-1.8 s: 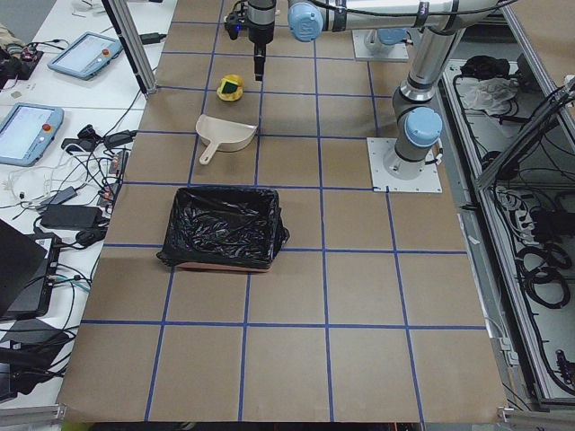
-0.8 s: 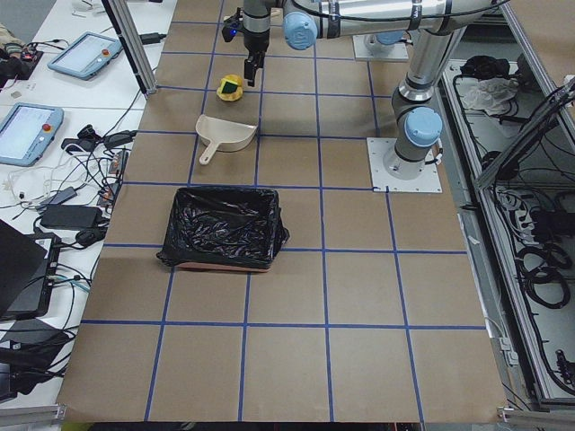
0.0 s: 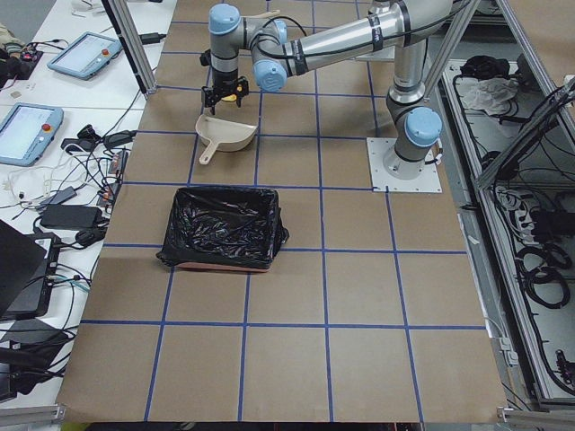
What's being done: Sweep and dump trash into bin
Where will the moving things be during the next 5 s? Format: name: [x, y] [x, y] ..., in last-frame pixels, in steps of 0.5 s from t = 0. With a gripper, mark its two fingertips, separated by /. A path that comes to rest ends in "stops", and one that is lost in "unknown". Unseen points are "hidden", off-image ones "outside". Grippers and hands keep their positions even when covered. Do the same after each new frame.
hand brush with black bristles: [247, 21] [247, 21] [247, 21] [247, 21] [247, 21] [246, 21] [245, 22] [243, 24] [240, 34] [237, 44] [240, 57]
robot's left gripper: [215, 113]/[238, 106] [200, 133]/[226, 132] [200, 142]/[225, 144] [202, 151]/[227, 153] [203, 155]/[226, 157] [207, 155]/[223, 157] [211, 156]/[219, 156] [210, 151]/[218, 152] [208, 144]/[217, 145] stops
robot's right gripper: [268, 1]/outside [271, 14]/[270, 3] [273, 23]/[272, 13] [274, 24]/[272, 15] [273, 23]/[272, 15] [273, 22]/[272, 18] [272, 21]/[272, 18] [268, 19]/[268, 16] [265, 30]/[265, 27] [264, 46]/[264, 42] [269, 62]/[270, 59]

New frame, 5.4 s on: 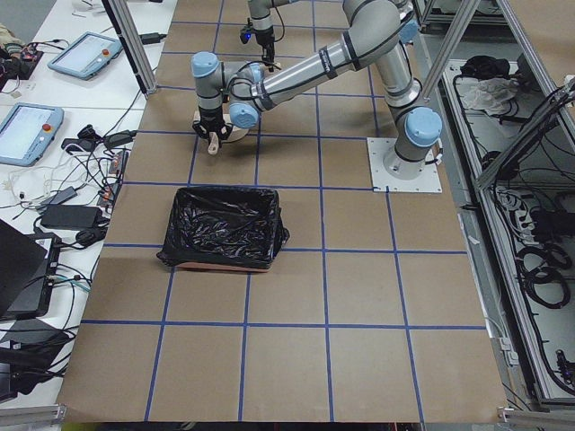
hand brush with black bristles: [244, 70] hidden hidden hidden hidden [241, 111] [239, 94] [237, 76] [236, 56] [237, 29] [239, 14]
curved croissant piece: hidden hidden [223, 112] [221, 115] [220, 119] [218, 122] [218, 122] [218, 122] [218, 122] [215, 123] [213, 132]
robot's right gripper: [271, 75]/[273, 71] [270, 82]/[272, 79] [265, 93]/[267, 90] [262, 103]/[264, 100] [263, 112]/[265, 109] [267, 118]/[270, 115] [269, 117]/[272, 115] [268, 101]/[271, 99] [262, 57]/[265, 54] [264, 34]/[266, 30] [268, 12]/[269, 9]

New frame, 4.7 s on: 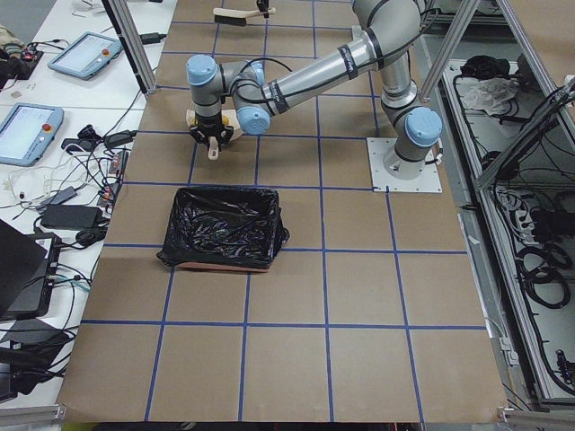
beige dustpan: [217, 126] [223, 139] [229, 152] [238, 174] [249, 199] [260, 223] [261, 228] [261, 232] [260, 233] [258, 234] [254, 236]
yellow and green sponge: hidden hidden [208, 149] hidden hidden hidden hidden hidden hidden [239, 205] [237, 208]
curved croissant piece: [214, 124] [212, 139] [211, 155] hidden hidden hidden hidden [246, 225] [245, 223] stops
orange-yellow potato-like lump: [221, 119] hidden hidden hidden hidden [259, 215] [257, 218] [254, 220] [253, 217] stops
robot's left gripper: [211, 149]/[220, 149] [214, 155]/[224, 154] [223, 177]/[234, 176] [228, 211]/[240, 211] [238, 241]/[250, 241] [241, 257]/[253, 257] [238, 257]/[250, 258] [229, 257]/[241, 258] [223, 253]/[235, 254] [222, 249]/[234, 250] [214, 249]/[226, 251]
robot's right gripper: [266, 21]/[267, 18] [272, 9]/[273, 6] [272, 11]/[272, 8] [269, 14]/[269, 11] [269, 16]/[269, 12] [270, 17]/[270, 14] [270, 17]/[270, 14] [270, 17]/[270, 14] [269, 18]/[270, 11] [265, 11]/outside [261, 0]/outside

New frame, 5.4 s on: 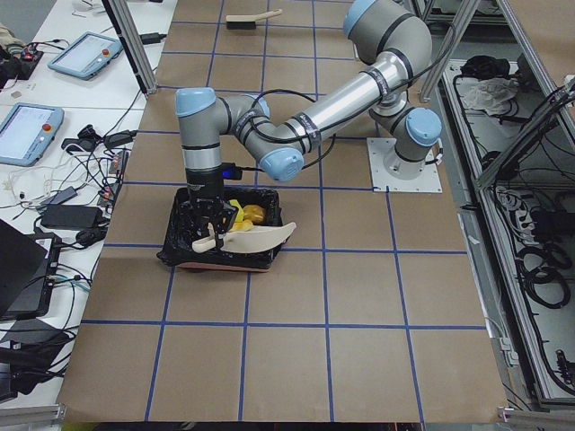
beige dustpan: [251, 238] [249, 235] [245, 222] [240, 191] [233, 160] [214, 122] [217, 124] [220, 127] [223, 130] stops
curved croissant piece: [239, 225] [216, 224] [201, 224] stops
robot's left gripper: [209, 247]/[220, 249] [205, 237]/[216, 239] [204, 235]/[215, 237] [204, 220]/[215, 225] [197, 173]/[209, 177] [194, 145]/[204, 146] [203, 146]/[212, 147] [207, 149]/[215, 150] [212, 151]/[221, 151] [213, 152]/[221, 153] [203, 140]/[225, 141]

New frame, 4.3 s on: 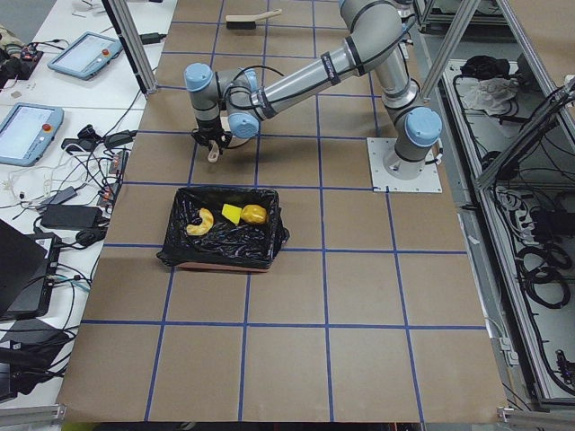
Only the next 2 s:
robot's left gripper: [213, 152]/[221, 153] [207, 147]/[224, 148] [205, 124]/[228, 123] [213, 101]/[236, 95] [229, 81]/[246, 67]

